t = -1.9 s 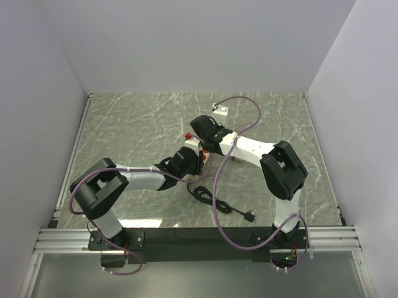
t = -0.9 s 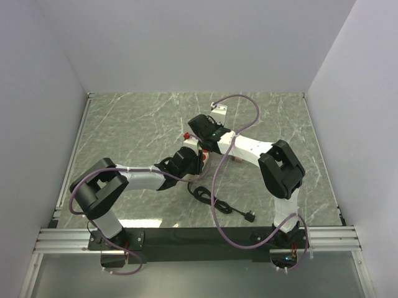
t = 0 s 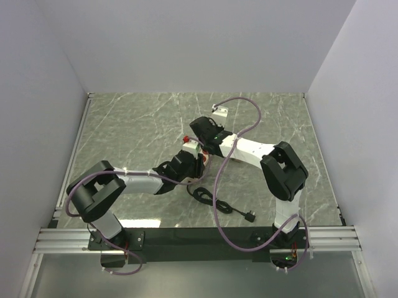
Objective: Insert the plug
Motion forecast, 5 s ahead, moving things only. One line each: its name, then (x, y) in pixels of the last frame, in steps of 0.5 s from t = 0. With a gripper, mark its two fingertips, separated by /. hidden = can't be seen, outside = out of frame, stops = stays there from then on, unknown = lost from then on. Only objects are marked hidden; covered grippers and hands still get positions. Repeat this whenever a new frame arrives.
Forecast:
robot's left gripper: (196, 164)/(204, 167) (190, 165)/(204, 169) (186, 165)/(200, 168) stops

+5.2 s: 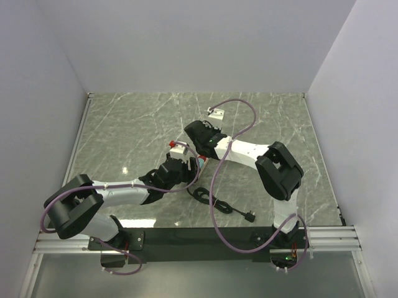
robot's right gripper: (212, 135)/(216, 136) (212, 136)/(215, 137) (212, 137)/(215, 137) (212, 137)/(215, 138) (212, 139)/(215, 141) (212, 140)/(215, 141) (212, 141)/(215, 142) (211, 142)/(214, 143) (211, 142)/(214, 143) (208, 144)/(214, 145) (201, 152)/(216, 154)

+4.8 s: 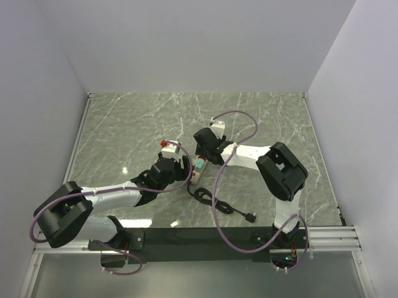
robot's left gripper: (179, 164)/(193, 166) (178, 164)/(193, 167) (178, 164)/(192, 167) (177, 164)/(191, 166) (176, 165)/(191, 167) (182, 160)/(196, 163) (188, 159)/(200, 163) (197, 163)/(203, 165) (200, 162)/(204, 164) (182, 157)/(185, 158) (186, 164)/(188, 167)
robot's right gripper: (201, 149)/(214, 151) (210, 158)/(227, 160) (227, 157)/(243, 160) (231, 160)/(245, 163) (232, 157)/(241, 159) (228, 154)/(238, 154) (200, 169)/(208, 162) (198, 172)/(205, 164) (197, 172)/(210, 159) (196, 170)/(207, 157) (193, 168)/(197, 160)

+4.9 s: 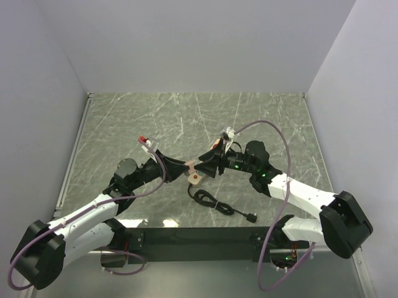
pale tan plug: (190, 167) (191, 168) (191, 168) (201, 153) (209, 148) hidden hidden hidden (213, 156) (214, 155) (215, 154)
robot's left gripper: (185, 163)/(188, 166) (187, 165)/(190, 169) (186, 165)/(190, 170) (178, 157)/(187, 164) (178, 164)/(188, 167) (182, 170)/(191, 173) (186, 174)/(195, 177) (191, 177)/(199, 180) (195, 178)/(201, 181) (196, 178)/(203, 182) (199, 179)/(206, 182)
robot's right gripper: (194, 166)/(198, 158) (191, 173)/(192, 166) (191, 171)/(191, 168) (202, 157)/(205, 154) (208, 143)/(213, 143) (214, 154)/(219, 154) (209, 151)/(215, 151) (211, 157)/(217, 157) (209, 155)/(215, 155) (211, 150)/(217, 150) (215, 150)/(221, 151)

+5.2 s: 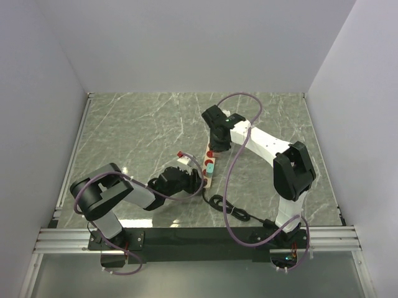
teal plug: (210, 168) (217, 168) (220, 168) stops
robot's left gripper: (201, 179)/(207, 182) (215, 182)/(220, 185) (190, 169)/(198, 172) (170, 165)/(179, 166) stops
robot's right gripper: (215, 150)/(220, 150) (219, 152)/(225, 152) (219, 150)/(224, 148) (211, 151)/(216, 149) (215, 156)/(220, 154) (215, 157)/(221, 155) (215, 157)/(220, 155) (214, 159)/(219, 157) (213, 159)/(218, 158) stops

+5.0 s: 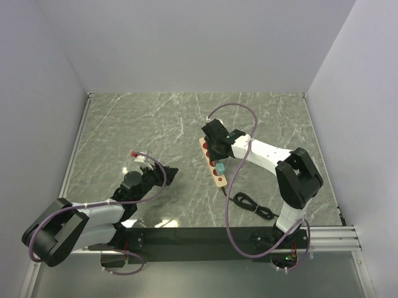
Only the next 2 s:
robot's left gripper: (169, 167)/(177, 168) (167, 166)/(177, 168) (165, 166)/(175, 167) (153, 155)/(168, 154) (131, 140)/(150, 132)
robot's right gripper: (212, 162)/(217, 161) (212, 162)/(217, 161) (207, 168)/(221, 166) (217, 136)/(237, 134) (252, 132)/(272, 138)

